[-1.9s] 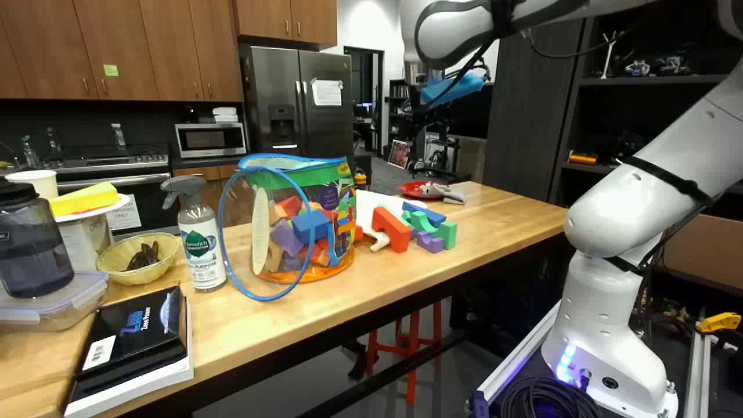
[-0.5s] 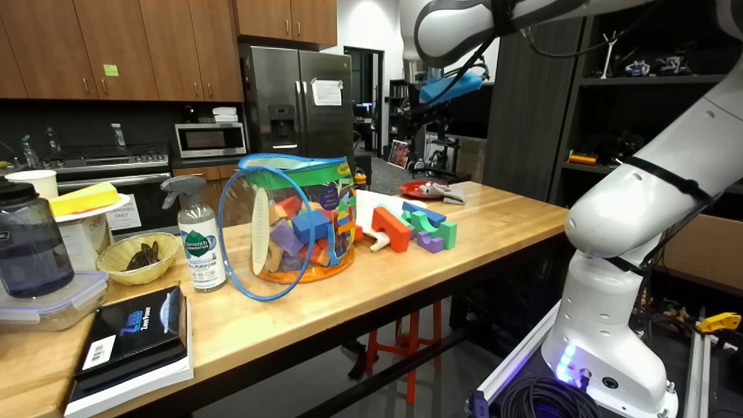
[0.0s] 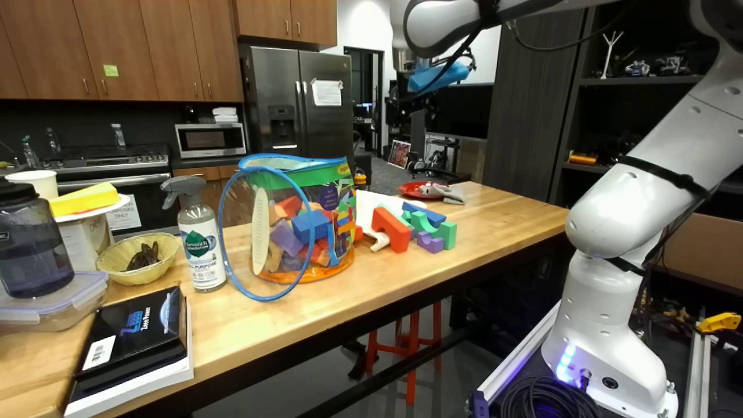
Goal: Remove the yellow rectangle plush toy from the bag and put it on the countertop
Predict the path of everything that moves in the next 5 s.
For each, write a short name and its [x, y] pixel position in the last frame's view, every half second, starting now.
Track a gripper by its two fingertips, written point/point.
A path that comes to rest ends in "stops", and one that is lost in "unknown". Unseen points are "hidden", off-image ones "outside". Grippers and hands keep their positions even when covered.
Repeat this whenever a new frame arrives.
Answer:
gripper: [427, 129]/[400, 140] [395, 117]/[369, 125] [352, 114]/[327, 121] [315, 125]/[289, 133] [298, 147]/[274, 158] [298, 168]/[274, 180] [298, 181]/[275, 195] [299, 189]/[276, 203] [298, 191]/[276, 205] [296, 201]/[272, 215] [296, 202]/[271, 216]

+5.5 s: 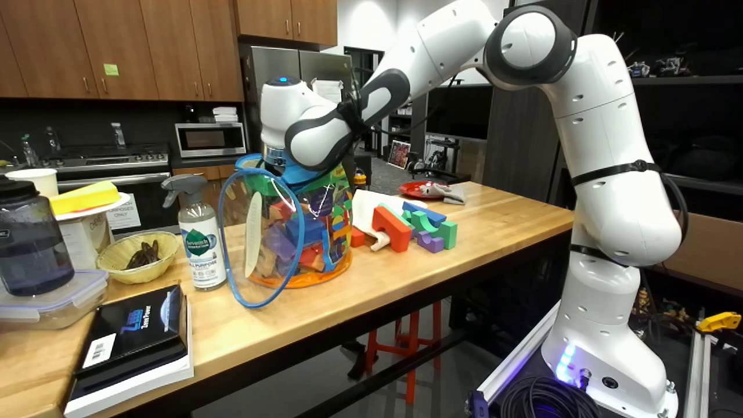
yellow rectangular foam block: [275, 216] [275, 218] [275, 221] [274, 220] [273, 216] [274, 208] [276, 188] [279, 167] [289, 150] [318, 132] [349, 131]
gripper: [293, 204]/[267, 217] [293, 213]/[267, 225] [294, 216]/[272, 226] [291, 217]/[274, 225] [292, 213]/[279, 219] [296, 203]/[287, 207] [301, 182]/[294, 186] [300, 163]/[293, 166] [306, 146]/[299, 149] [332, 128]/[325, 131] [363, 127]/[355, 130]

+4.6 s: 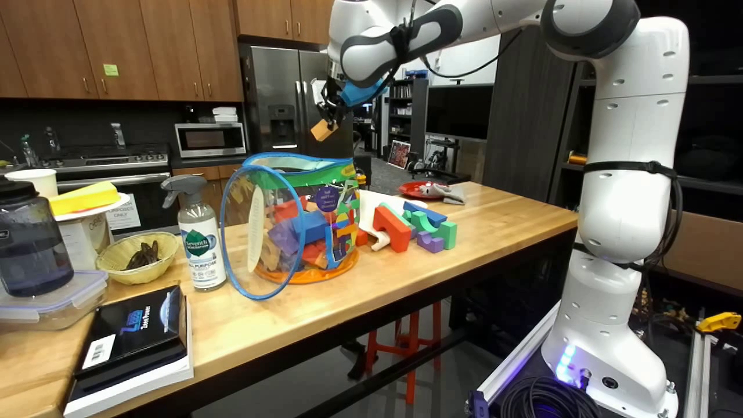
yellow rectangular foam block: [324, 129] [356, 131] [387, 133] [412, 141] [435, 150] [454, 162] [462, 179] [464, 192] [465, 206] stops
gripper: [338, 126]/[331, 129] [369, 128]/[362, 131] [400, 130]/[392, 133] [429, 133]/[421, 136] [448, 147]/[440, 148] [467, 160]/[459, 161] [474, 177]/[466, 178] [473, 198]/[465, 199] [478, 204]/[470, 206] stops

